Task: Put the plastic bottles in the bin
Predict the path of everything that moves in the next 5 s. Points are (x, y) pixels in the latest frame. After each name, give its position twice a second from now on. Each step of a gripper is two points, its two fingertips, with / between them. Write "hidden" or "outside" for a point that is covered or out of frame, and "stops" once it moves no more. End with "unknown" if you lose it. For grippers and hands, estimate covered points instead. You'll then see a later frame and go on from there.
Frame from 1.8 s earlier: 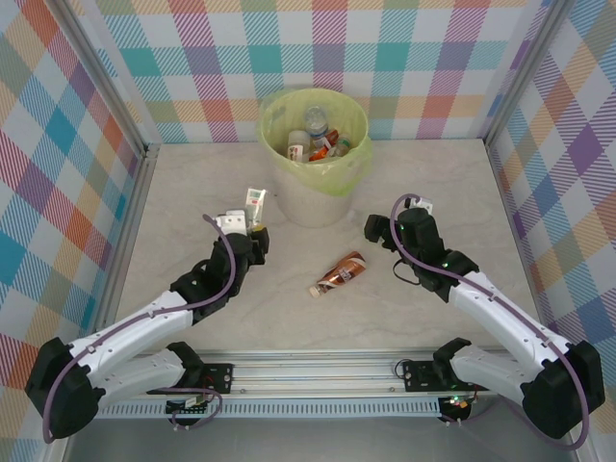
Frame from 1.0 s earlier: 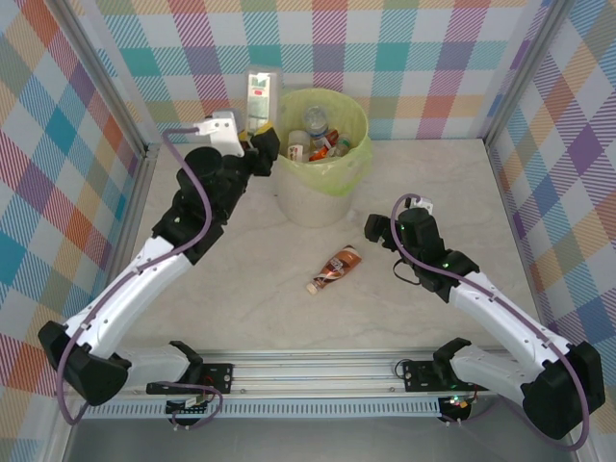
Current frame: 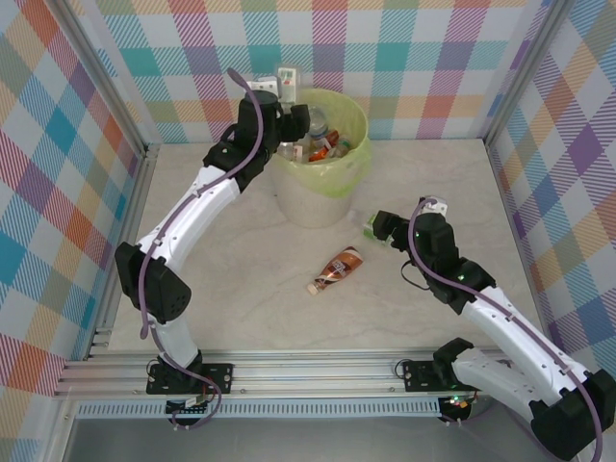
clear square bottle with white label: (288, 102) (287, 121) (287, 123) (287, 123) (287, 123) (287, 123) (287, 123) (287, 123) (287, 123) (284, 125) (282, 126)
clear bottle with green label: (376, 228) (376, 228) (376, 229) (376, 229) (382, 227) (388, 219) (398, 189) (396, 158) (350, 108) (335, 124) (320, 141)
robot's left gripper: (268, 112)/(298, 109) (261, 122)/(299, 119) (241, 146)/(278, 142) (207, 185)/(242, 174) (195, 205)/(229, 192) (195, 209)/(228, 194) (196, 214)/(229, 199) (200, 217)/(232, 203) (201, 221)/(233, 208) (247, 239)/(278, 237) (301, 258)/(328, 278)
robot's right gripper: (383, 214)/(416, 225) (375, 223)/(410, 229) (374, 227)/(406, 224) (367, 225)/(394, 215) (366, 231)/(390, 219) (377, 227)/(391, 221) (392, 199)/(409, 196) (386, 167)/(402, 166) (337, 120)/(354, 118) (330, 118)/(363, 119) (373, 177)/(410, 179)

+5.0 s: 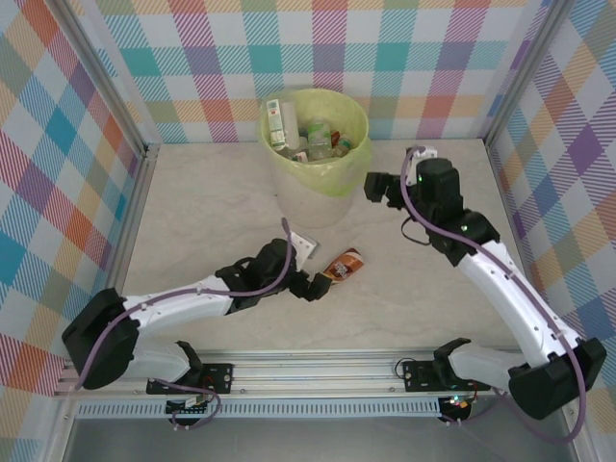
brown coffee bottle: (338, 270) (339, 272) (341, 273) (339, 251) (335, 214) (323, 131) (333, 117) (328, 137) (326, 148) stops
robot's left gripper: (300, 258)/(327, 277) (326, 262)/(350, 283) (333, 268)/(348, 282) (334, 266)/(346, 277) (329, 222)/(342, 234) (308, 131)/(325, 143) (320, 116)/(334, 128) (318, 125)/(344, 147) (273, 116)/(312, 134) (168, 186)/(210, 178) (165, 243)/(198, 230)
robot's right gripper: (373, 175)/(410, 178) (392, 210)/(427, 220) (394, 211)/(429, 221) (394, 210)/(429, 219) (394, 209)/(429, 219) (392, 208)/(427, 218) (393, 207)/(428, 217) (394, 207)/(429, 217) (394, 211)/(430, 220) (418, 222)/(454, 232) (418, 227)/(452, 233)

